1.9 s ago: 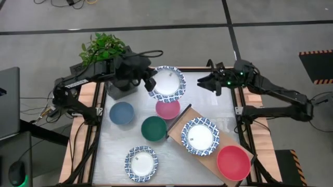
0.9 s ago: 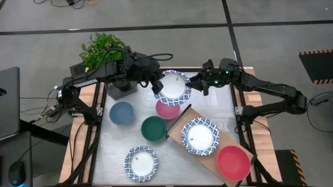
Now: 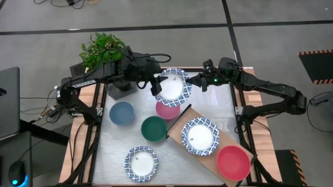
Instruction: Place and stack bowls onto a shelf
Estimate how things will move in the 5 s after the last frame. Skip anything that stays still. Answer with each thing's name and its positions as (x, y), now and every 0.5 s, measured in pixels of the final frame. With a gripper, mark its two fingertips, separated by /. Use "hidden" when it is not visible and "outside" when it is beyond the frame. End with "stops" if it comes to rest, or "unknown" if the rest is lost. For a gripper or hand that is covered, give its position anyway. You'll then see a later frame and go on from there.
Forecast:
blue-patterned white plate: (173, 87) (183, 95) (196, 114) (203, 129) (203, 133) (201, 135) stops
robot's left gripper: (166, 72)/(168, 77) (153, 58)/(160, 68) (143, 52)/(149, 63) (142, 53)/(149, 64) (142, 54)/(149, 64) (142, 54)/(149, 65) (142, 54)/(149, 65) (143, 60)/(149, 71) (135, 112)/(137, 121) (130, 139)/(134, 147) (129, 142)/(134, 149)
robot's right gripper: (186, 80)/(186, 80) (193, 85)/(193, 85) (212, 110)/(212, 110) (213, 121)/(213, 121) (213, 122)/(214, 122) (211, 124)/(212, 123) (213, 125)/(215, 123) (215, 122)/(218, 121) (214, 118)/(215, 115) stops

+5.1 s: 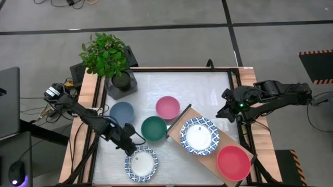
blue-patterned white plate: (142, 164) (142, 164) (142, 164) (142, 166) (142, 169) (147, 158) (163, 105) (170, 92) (172, 94) (173, 94) (179, 94)
robot's left gripper: (130, 142)/(135, 149) (129, 144)/(135, 151) (131, 146)/(135, 152) (132, 149)/(133, 150) (134, 157)/(134, 157) (136, 147)/(136, 147) (146, 103)/(146, 103) (152, 91)/(152, 91) (154, 92)/(154, 92) stops
robot's right gripper: (216, 117)/(217, 114) (216, 117)/(217, 114) (216, 117)/(217, 114) (216, 117)/(217, 114) (216, 117)/(217, 113) (215, 113)/(216, 109) (207, 100)/(208, 97) (202, 84)/(199, 79) (193, 91)/(189, 88) (193, 91)/(190, 89) (191, 92)/(191, 91)

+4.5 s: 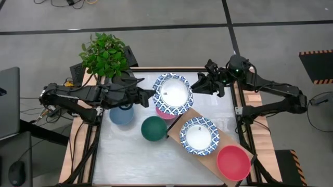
blue-patterned white plate: (173, 94) (179, 94) (186, 94) (194, 108) (203, 123) (209, 135) (207, 137) (207, 142) (204, 139) (201, 137) (199, 135)
robot's left gripper: (156, 91)/(156, 91) (156, 91)/(156, 91) (154, 89)/(157, 91) (154, 89)/(158, 93) (152, 82)/(157, 84) stops
robot's right gripper: (193, 91)/(190, 89) (191, 92)/(191, 91) (195, 91)/(195, 91) (221, 96)/(221, 96) (226, 115)/(226, 115) (226, 130)/(226, 130) (223, 132)/(223, 132) (226, 132)/(226, 132) (222, 129)/(222, 129) (216, 128)/(216, 128) (213, 123)/(212, 123)

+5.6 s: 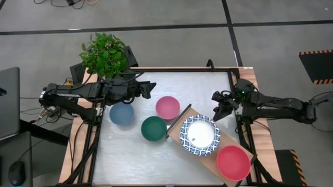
robot's left gripper: (151, 82)/(156, 83) (151, 82)/(156, 83) (150, 82)/(156, 84) (150, 82)/(156, 85) (150, 84)/(156, 86) (149, 85)/(155, 87) (145, 89)/(151, 92) (143, 90)/(149, 94) stops
robot's right gripper: (215, 120)/(213, 121) (214, 119)/(213, 120) (214, 119)/(213, 120) (212, 106)/(211, 106) (207, 116)/(205, 115) (203, 117)/(202, 116) (198, 98)/(197, 97) (178, 90)/(180, 88) (175, 94)/(177, 93) (173, 97)/(177, 94) (173, 103)/(177, 99)

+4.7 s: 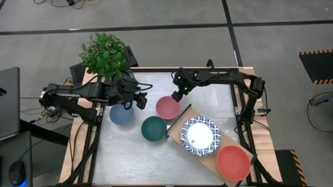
pink bowl: (168, 108) (168, 108) (172, 106) (177, 91) (194, 92) (218, 123) (227, 143) (232, 151) (237, 159) stops
robot's left gripper: (141, 88)/(147, 93) (141, 88)/(147, 93) (141, 88)/(147, 92) (140, 86)/(146, 91) (138, 82)/(144, 86) (135, 75)/(142, 80) (130, 67)/(138, 71) (131, 64)/(138, 67) (131, 64)/(138, 67) (132, 66)/(139, 69) (141, 78)/(146, 84)
robot's right gripper: (172, 99)/(177, 95) (174, 104)/(178, 100) (177, 101)/(180, 99) (178, 90)/(179, 90) (196, 82)/(196, 81) (221, 116)/(221, 115) (236, 143)/(236, 143) (246, 151)/(246, 151) (243, 149)/(243, 148) (244, 151)/(248, 148) (244, 151)/(249, 146)

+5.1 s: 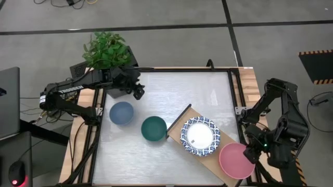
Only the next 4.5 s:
blue bowl: (122, 113) (122, 113) (121, 113) (119, 114) (119, 116) (116, 121) (115, 122) (115, 123) (119, 125) (123, 126)
robot's left gripper: (140, 80)/(145, 86) (129, 91)/(134, 96) (127, 103)/(130, 109) (128, 104)/(131, 110) (129, 108)/(129, 108) (134, 108)/(134, 108) (129, 114)/(128, 119) (126, 114)/(124, 120) (126, 116)/(125, 118) (126, 115)/(126, 115)

